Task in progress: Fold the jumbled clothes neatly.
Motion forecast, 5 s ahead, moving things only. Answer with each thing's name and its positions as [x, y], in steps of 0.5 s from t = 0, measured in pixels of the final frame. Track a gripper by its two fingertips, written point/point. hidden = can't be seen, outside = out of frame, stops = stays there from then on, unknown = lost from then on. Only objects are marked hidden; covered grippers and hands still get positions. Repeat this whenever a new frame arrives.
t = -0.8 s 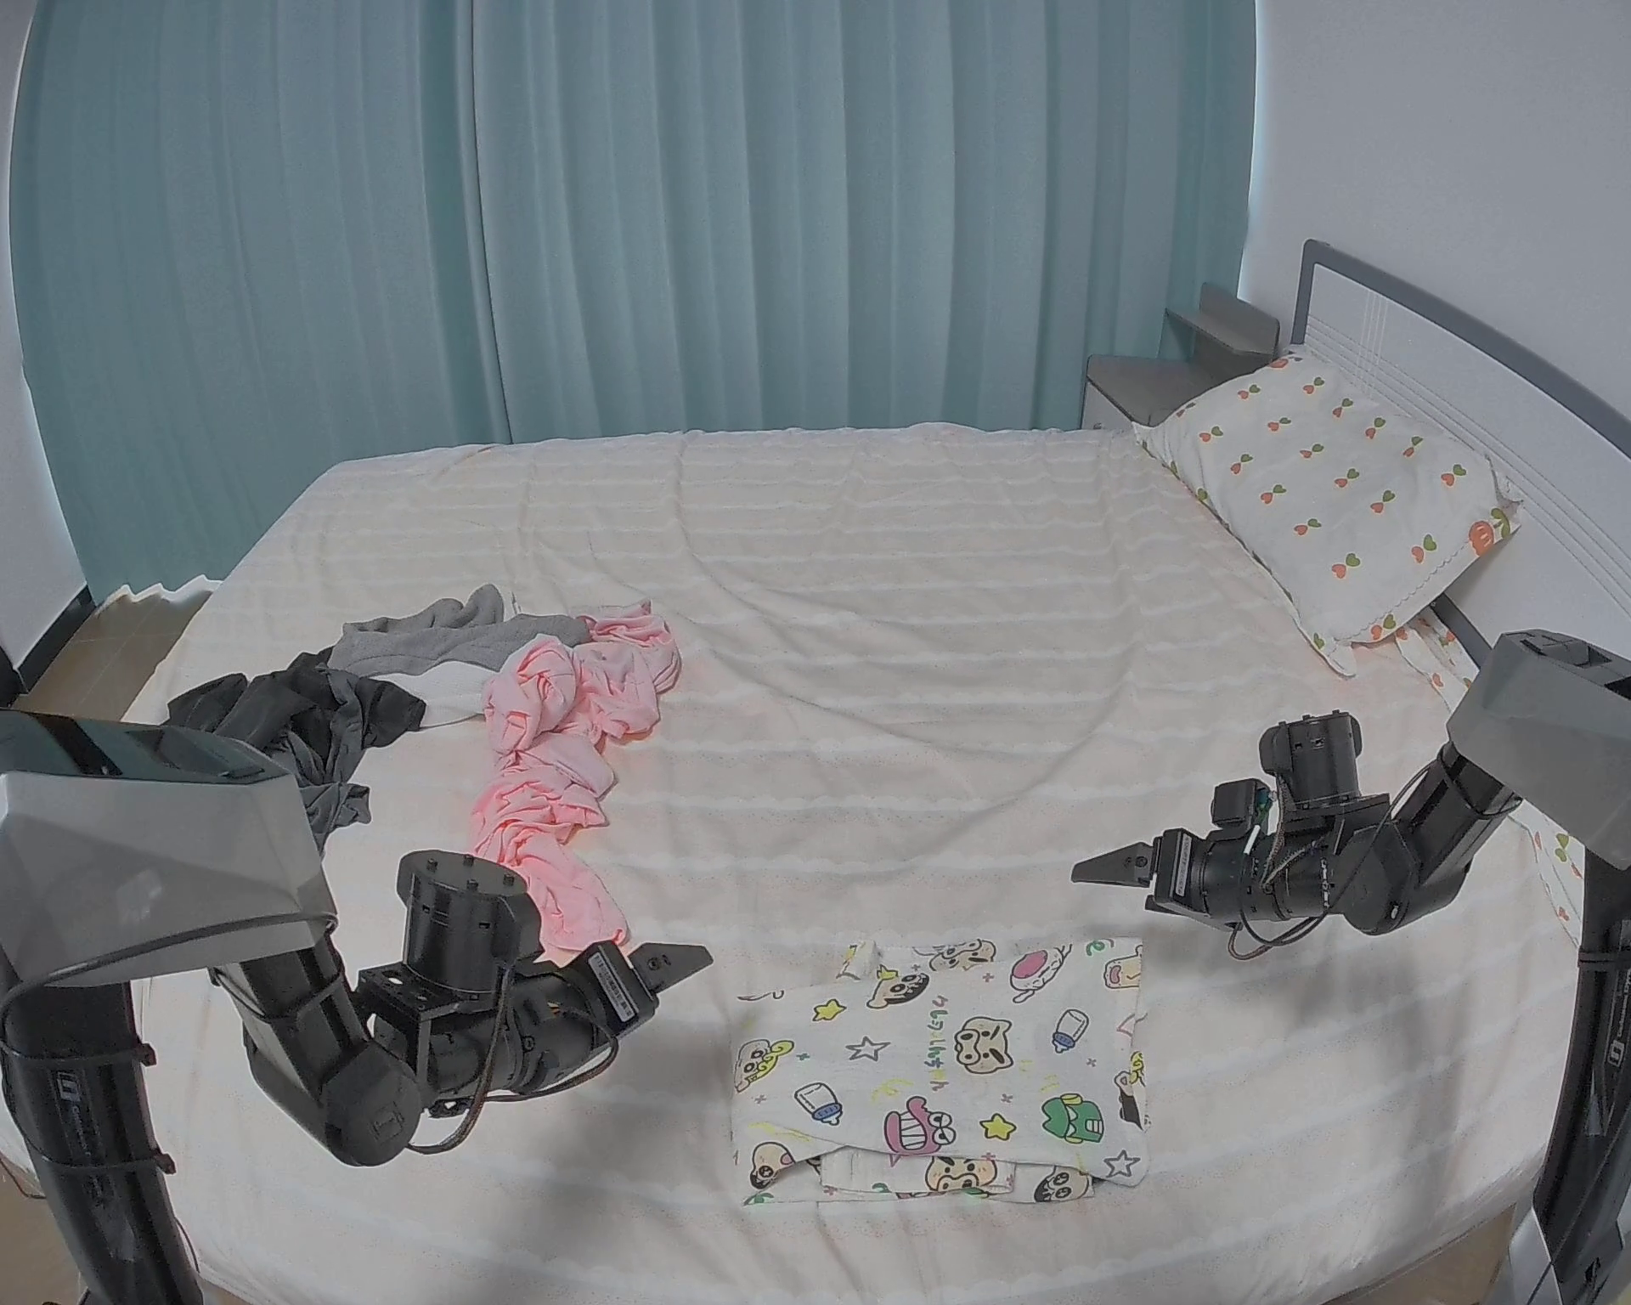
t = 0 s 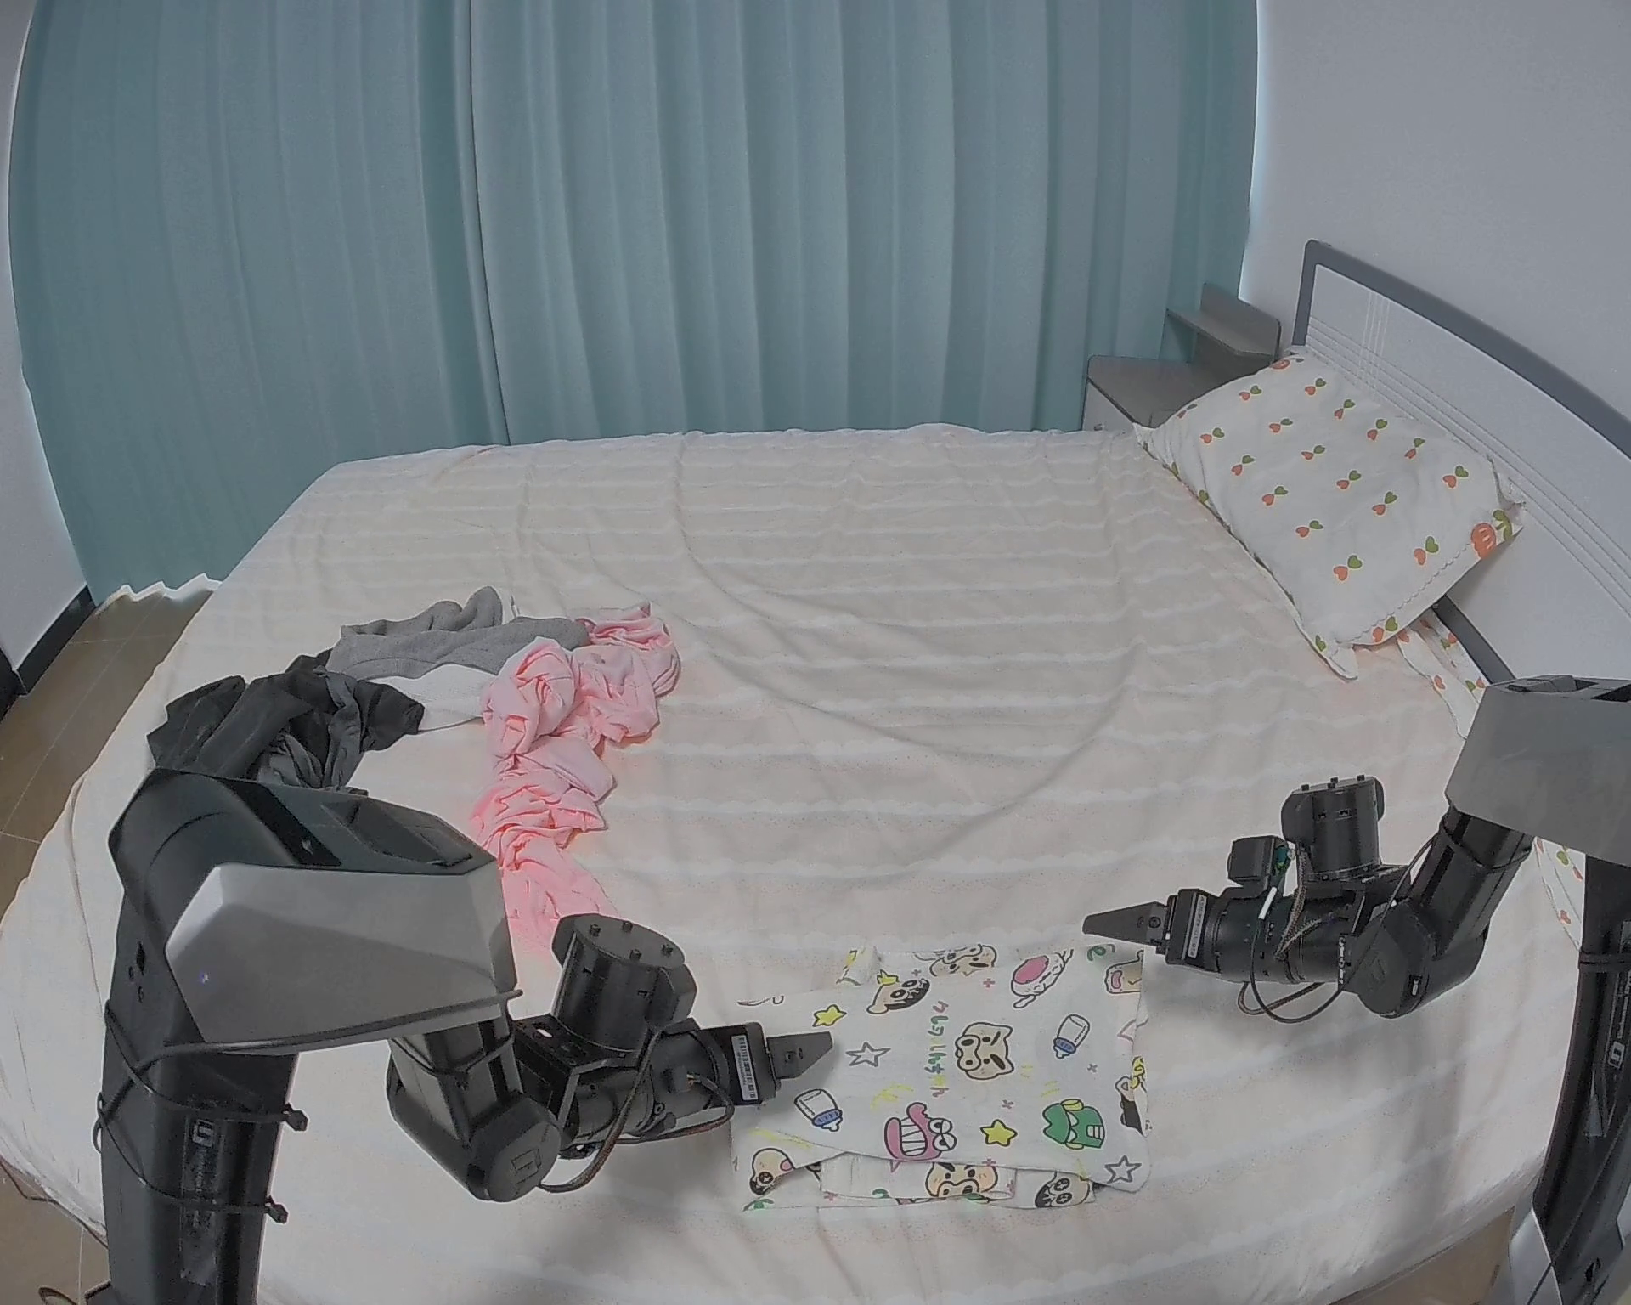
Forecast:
white cartoon-print garment: [943, 1076] [943, 1076] [940, 1076] [916, 1078] [843, 1076] [721, 1066] [641, 1056] [609, 1053] [609, 1053] [609, 1042] [617, 1002]
robot's left gripper: [711, 1057]/[822, 1046] [735, 1081]/[850, 1086] [789, 1083]/[806, 1083] [772, 1065]/[785, 1065] [670, 1061]/[682, 1060] [524, 1031]/[534, 1028] [445, 1022]/[454, 1019] [400, 1060]/[471, 1027] [397, 1075]/[455, 1026] [395, 1069]/[446, 1012] [392, 1065]/[444, 1010]

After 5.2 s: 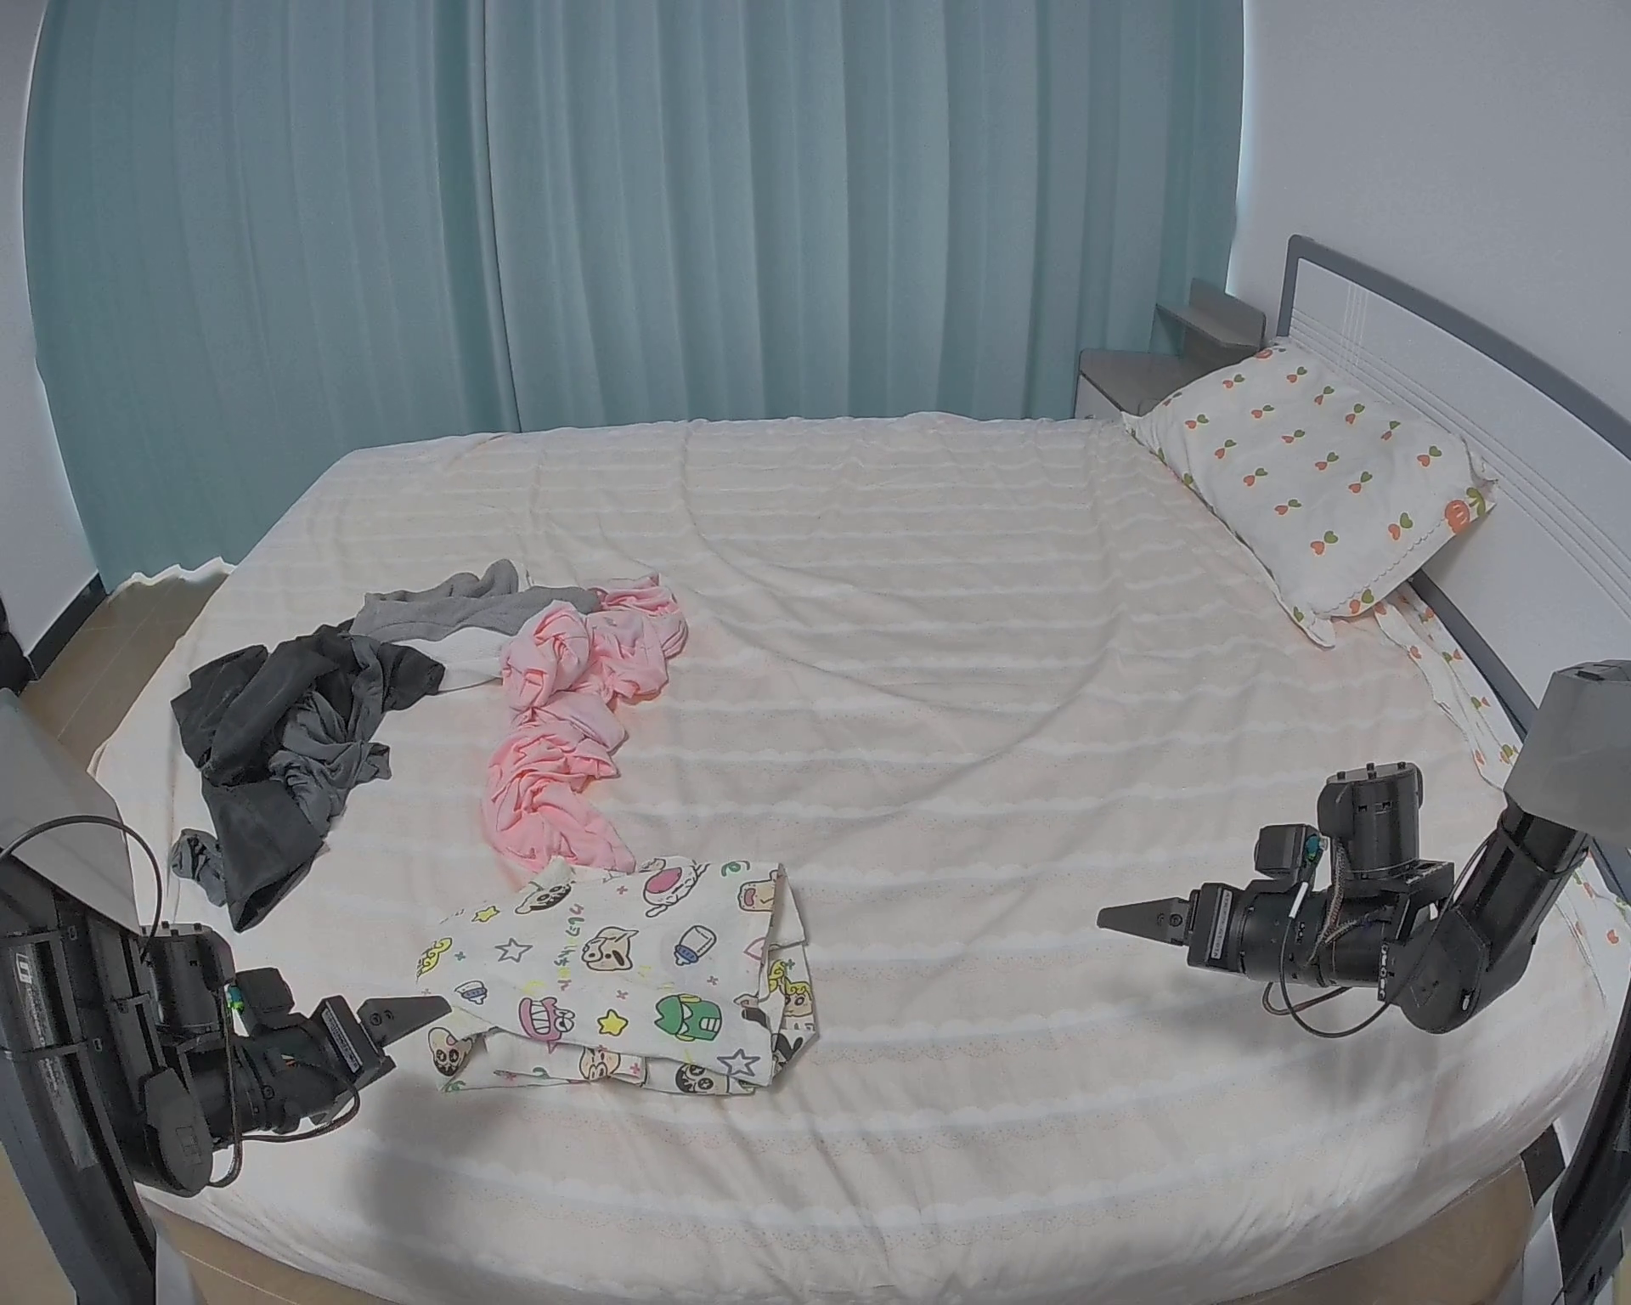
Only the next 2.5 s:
robot's left gripper: [391, 1062]/[443, 1007] [335, 964]/[391, 910] [214, 909]/[292, 867] [133, 1016]/[218, 991] [49, 1035]/[128, 1036] [51, 1065]/[153, 1106]
robot's right gripper: [1104, 914]/[1179, 933] [1147, 865]/[1224, 883] [1251, 847]/[1330, 850] [1353, 898]/[1436, 879] [1479, 1044]/[1563, 986] [1511, 1123]/[1606, 1044]

